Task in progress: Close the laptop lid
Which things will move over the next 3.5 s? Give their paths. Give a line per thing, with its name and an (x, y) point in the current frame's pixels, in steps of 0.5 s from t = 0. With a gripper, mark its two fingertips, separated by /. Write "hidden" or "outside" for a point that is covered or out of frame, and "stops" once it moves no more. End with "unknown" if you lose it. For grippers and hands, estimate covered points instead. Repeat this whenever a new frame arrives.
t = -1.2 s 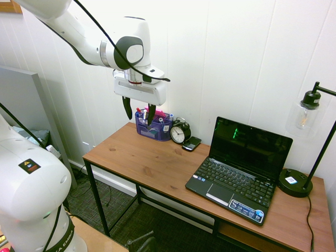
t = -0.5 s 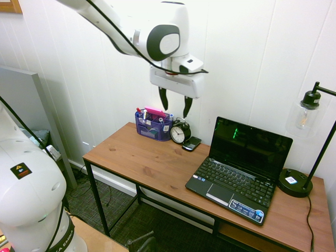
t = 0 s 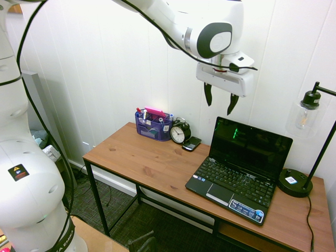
black laptop: (240, 170) (240, 170) (240, 170) (240, 170) (240, 170) (239, 172) (236, 181) (233, 187)
gripper: (227, 113)/(209, 105) (247, 119)/(230, 109) (253, 117)/(244, 112) (249, 121)/(247, 120) (243, 125)/(243, 125) (239, 134)/(239, 134) (226, 148)/(226, 148) (213, 165)/(213, 165)

